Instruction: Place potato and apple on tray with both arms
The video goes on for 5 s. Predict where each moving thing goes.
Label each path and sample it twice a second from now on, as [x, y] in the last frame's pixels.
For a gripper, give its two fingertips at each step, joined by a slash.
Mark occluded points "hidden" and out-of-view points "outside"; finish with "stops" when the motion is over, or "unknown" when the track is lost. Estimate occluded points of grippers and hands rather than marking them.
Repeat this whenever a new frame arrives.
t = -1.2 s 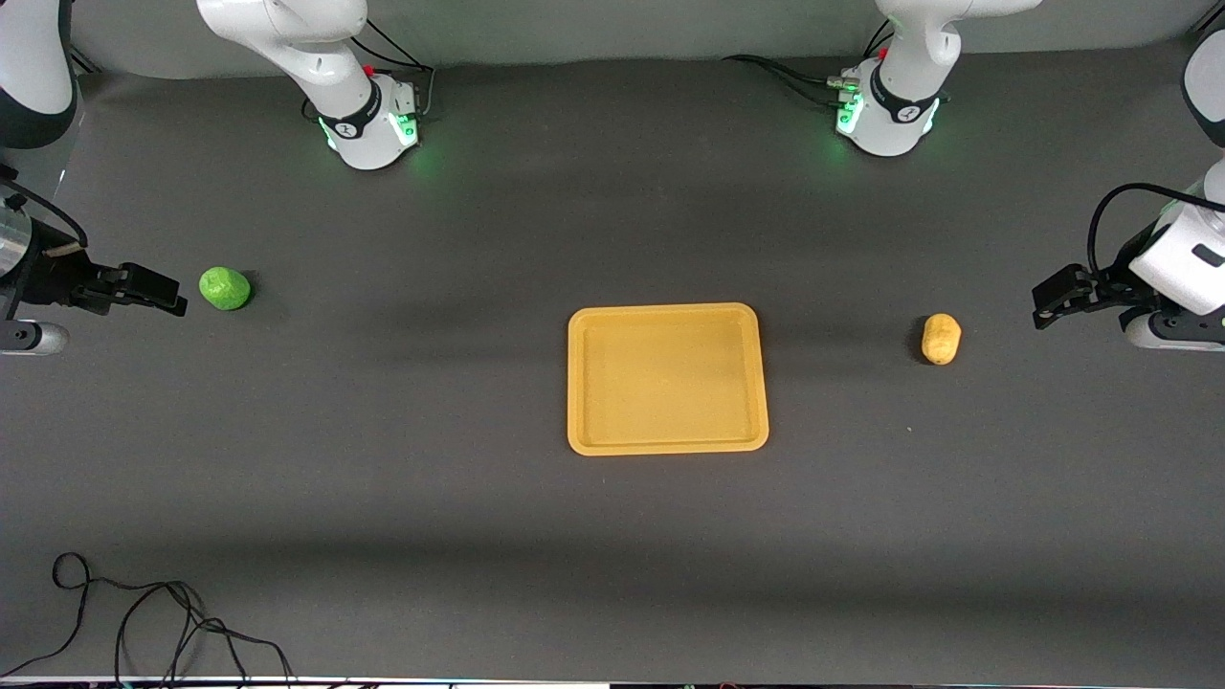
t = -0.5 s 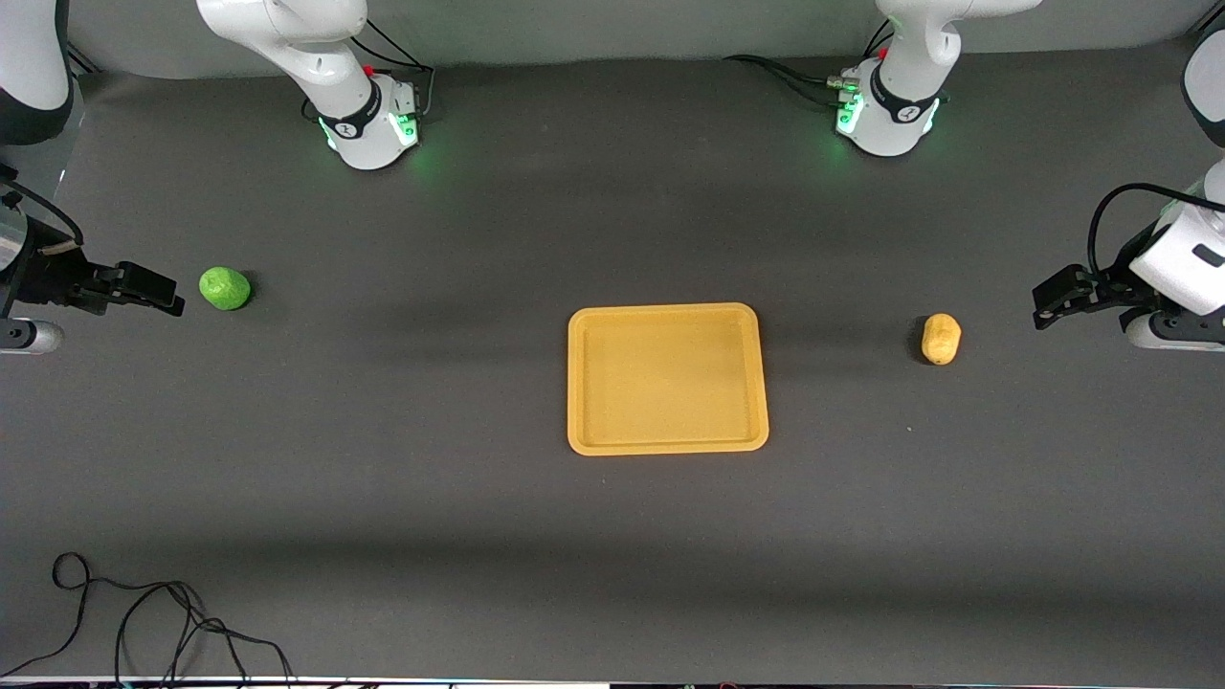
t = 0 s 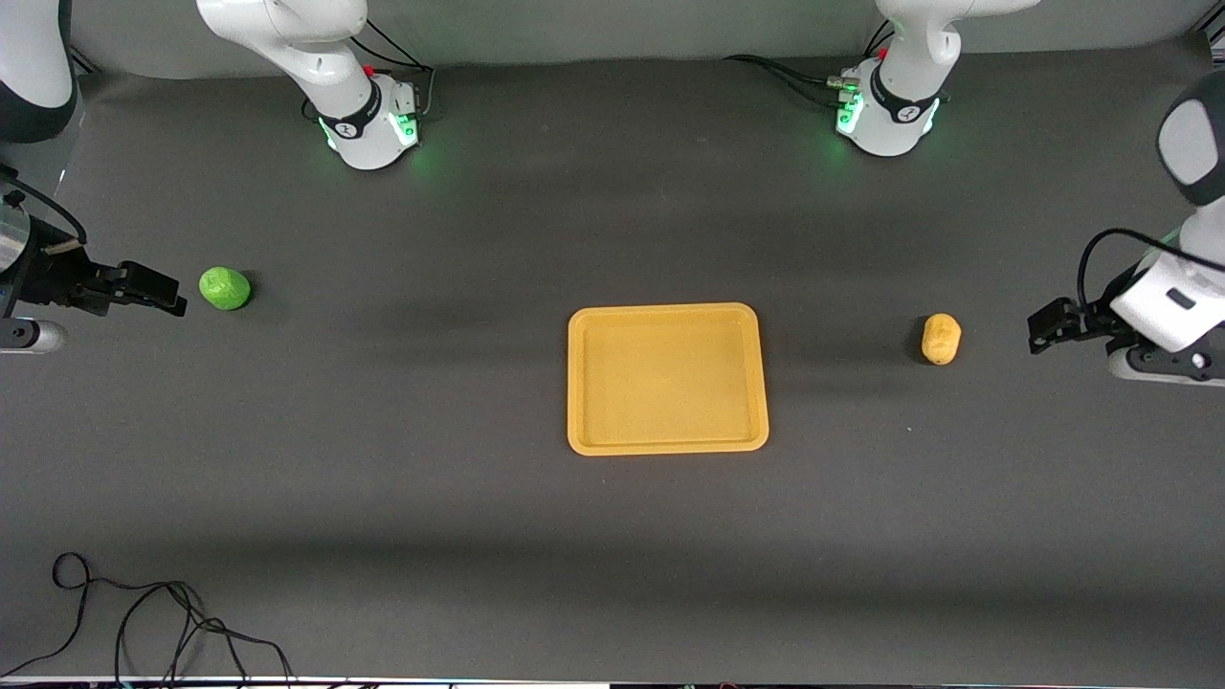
yellow potato: [940, 339] [940, 339] [940, 339] [937, 347] [851, 359] hidden hidden hidden hidden [729, 377] [729, 377]
green apple: [224, 287] [224, 287] [224, 287] [224, 287] [224, 287] [224, 287] [222, 288] [221, 289] [220, 288] [221, 286] [193, 300]
robot's left gripper: [1035, 346]/[1107, 350] [962, 357]/[1018, 365] [929, 333]/[971, 351] [924, 338]/[953, 351] [842, 369]/[878, 372] [711, 368]/[744, 367] [711, 377]/[743, 376] [706, 377]/[756, 376] [771, 401]/[828, 397] [943, 384]/[1011, 389] [1018, 331]/[1095, 341]
robot's right gripper: [110, 308]/[180, 309] [74, 315]/[141, 313] [42, 245]/[101, 244] [85, 221]/[138, 219] [130, 246]/[177, 248] [169, 266]/[215, 269] [180, 278]/[226, 281] [194, 285]/[239, 287] [196, 289]/[241, 290] [203, 291]/[240, 291] [190, 301]/[221, 299]

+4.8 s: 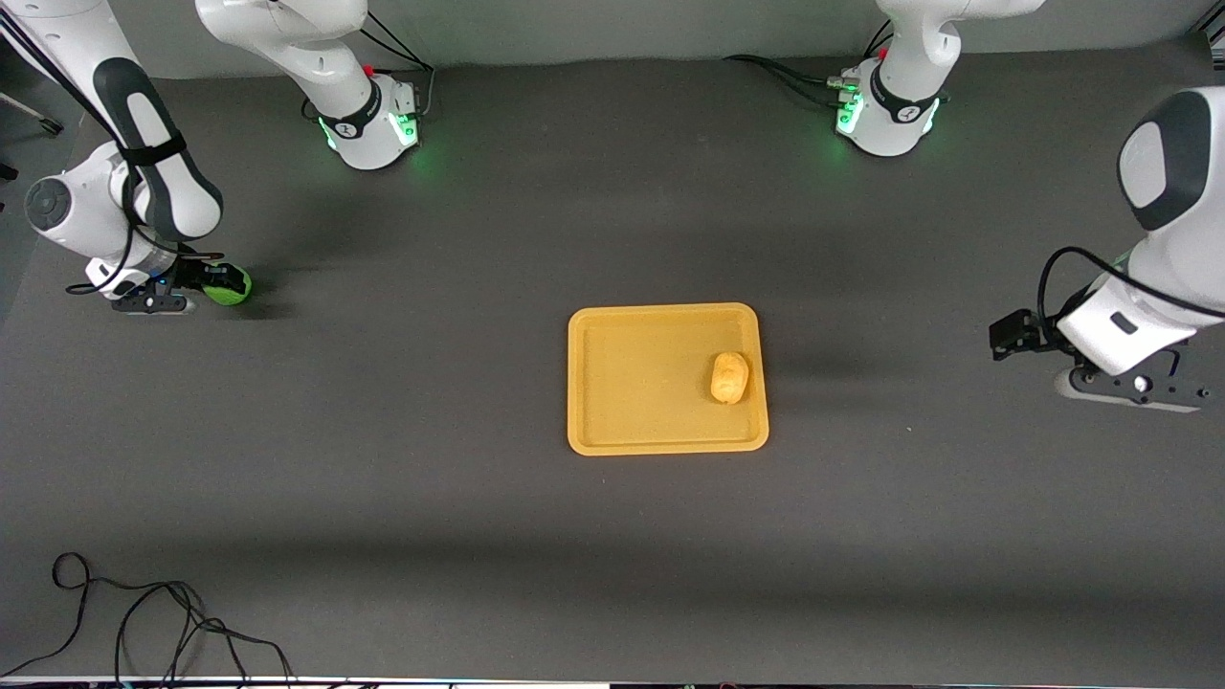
green apple: [226, 283] [157, 319] [146, 342] [342, 350] [587, 324] [614, 347] [642, 369] [658, 383] stops
robot's left gripper: [998, 355]/[1073, 363] [1034, 305]/[1113, 315] [1034, 298]/[1115, 307] [1032, 299]/[1112, 309] [1031, 298]/[1110, 308] [1030, 300]/[1109, 310] [1028, 302]/[1107, 311] [1027, 306]/[1105, 315] [1030, 313]/[1108, 322] stops
robot's right gripper: [209, 288]/[240, 288] [133, 327]/[170, 322] [100, 354]/[147, 346] [320, 362]/[368, 363] [590, 313]/[633, 322] [646, 357]/[682, 364] [643, 376]/[677, 383] [635, 381]/[682, 391] [599, 326]/[661, 341] [437, 298]/[507, 311] [252, 291]/[318, 298]

